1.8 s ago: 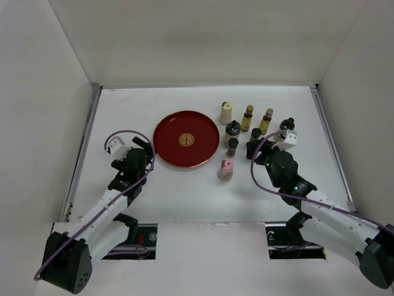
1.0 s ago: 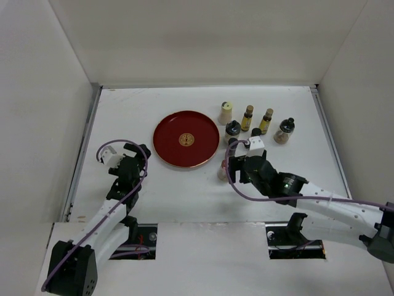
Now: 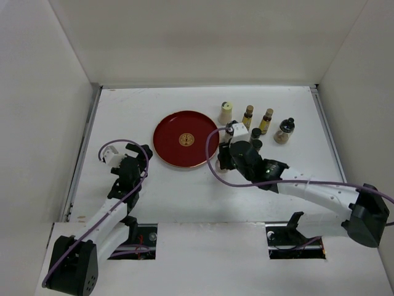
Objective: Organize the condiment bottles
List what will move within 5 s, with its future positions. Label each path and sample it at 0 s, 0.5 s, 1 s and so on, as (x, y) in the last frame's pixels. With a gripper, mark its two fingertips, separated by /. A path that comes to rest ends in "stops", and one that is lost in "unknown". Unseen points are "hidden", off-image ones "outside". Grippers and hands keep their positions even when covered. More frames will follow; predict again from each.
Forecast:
pink-capped spice jar: (223, 162) (192, 142) (166, 126) stops
small black-capped spice jar: hidden hidden (232, 147) hidden (232, 147) (232, 147) (232, 147) (226, 144) (197, 129) (180, 122) (177, 123)
robot's right gripper: (218, 155)/(229, 152) (173, 119)/(183, 116) (161, 120)/(171, 117) (156, 127)/(173, 121) (221, 116)/(233, 115) (227, 142)/(243, 141) (227, 143)/(239, 142) (223, 141)/(232, 140) (184, 117)/(193, 115) (175, 117)/(184, 116) (171, 121)/(186, 117)

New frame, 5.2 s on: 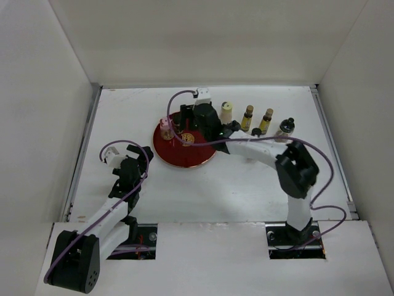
black-lidded jar of white seasoning: (231, 133) (231, 133) (231, 133) (228, 129) (210, 114) (197, 119) (193, 119) stops
small black-capped spice jar: (254, 149) (254, 149) (254, 149) (254, 149) (254, 149) (254, 149) (254, 149) (254, 149) (253, 149) (249, 147) (223, 128)
robot's right gripper: (180, 117)/(195, 115) (226, 127)/(244, 127) (225, 130)/(242, 130) (227, 126)/(241, 125) (203, 106)/(217, 105) (190, 113)/(204, 111) (196, 112)/(210, 112) (257, 133)/(274, 139) (250, 143)/(266, 146) (247, 144)/(257, 145) (212, 116)/(222, 115)

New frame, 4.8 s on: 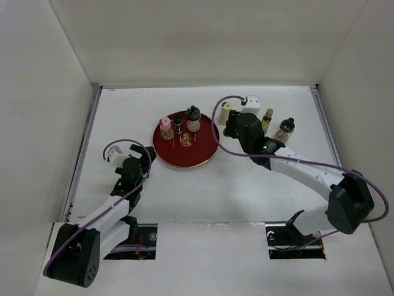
small black-capped spice jar: (230, 128) (214, 127) (205, 126) stops
small black-capped spice jar: hidden hidden (254, 138) (254, 138) (254, 138) (253, 137) (239, 132) (193, 137) (169, 144) (163, 147) (163, 148)
robot's left gripper: (140, 162)/(151, 147) (140, 160)/(151, 146) (140, 161)/(150, 146) (139, 161)/(150, 146) (140, 161)/(151, 146) (140, 161)/(151, 146) (140, 161)/(151, 147) (137, 159)/(147, 145) (133, 163)/(141, 147) stops
robot's right gripper: (227, 122)/(237, 122) (203, 117)/(212, 116) (199, 121)/(213, 119) (211, 113)/(223, 112) (247, 124)/(265, 128) (250, 130)/(262, 133) (242, 126)/(251, 127) (185, 129)/(194, 127) (162, 140)/(170, 136) (153, 146)/(169, 139) (198, 102)/(205, 101)

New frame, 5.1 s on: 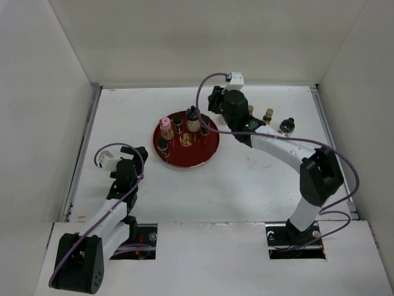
cream-capped shaker jar: (226, 113) (226, 113) (226, 113) (223, 113) (192, 122) (181, 143) (177, 143) stops
yellow-labelled bottle: (247, 118) (247, 118) (247, 118) (247, 118) (247, 118) (247, 118) (247, 118) (247, 118) (247, 118) (250, 120) (229, 131)
robot's right gripper: (207, 98)/(216, 97) (219, 104)/(235, 105) (219, 104)/(232, 105) (222, 100)/(233, 100) (184, 117)/(195, 114) (174, 137)/(184, 134) (173, 136)/(188, 132) (240, 99)/(253, 102) (246, 109)/(257, 111) (248, 108)/(255, 109) (231, 117)/(238, 117)

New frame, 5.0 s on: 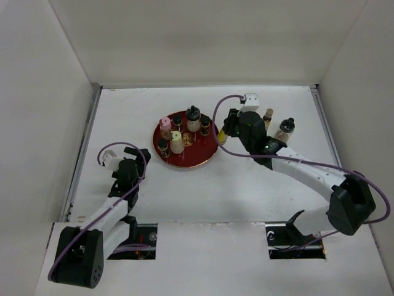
yellow-labelled bottle: (227, 132) (194, 137) (191, 131) stops
yellow-labelled bottle: (265, 121) (265, 121) (265, 121) (265, 121) (265, 121) (265, 121) (262, 121) (230, 126) (201, 150) (190, 153) (189, 154)
robot's right gripper: (225, 120)/(232, 120) (191, 126)/(197, 124) (186, 120)/(193, 118) (188, 116)/(203, 112) (259, 106)/(274, 110) (264, 112)/(273, 114) (262, 112)/(269, 113) (228, 117)/(235, 117) (198, 141)/(205, 139) (181, 147)/(191, 144) (189, 136)/(206, 131)

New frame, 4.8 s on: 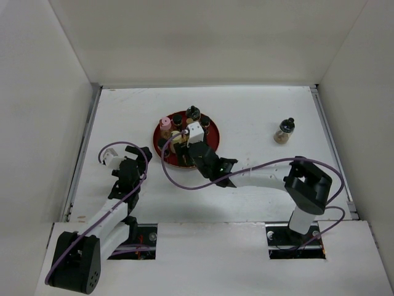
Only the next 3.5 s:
black-lidded jar of beige seasoning: (284, 131) (284, 131) (283, 131) (276, 129) (238, 135) (207, 140) (204, 142) (204, 142)
robot's right gripper: (176, 150)/(193, 143) (262, 104)/(270, 107) (278, 120)/(296, 129) (280, 121)/(292, 126) (226, 122)/(240, 123) (203, 134)/(216, 133) (197, 137)/(215, 135) (218, 123)/(238, 123)

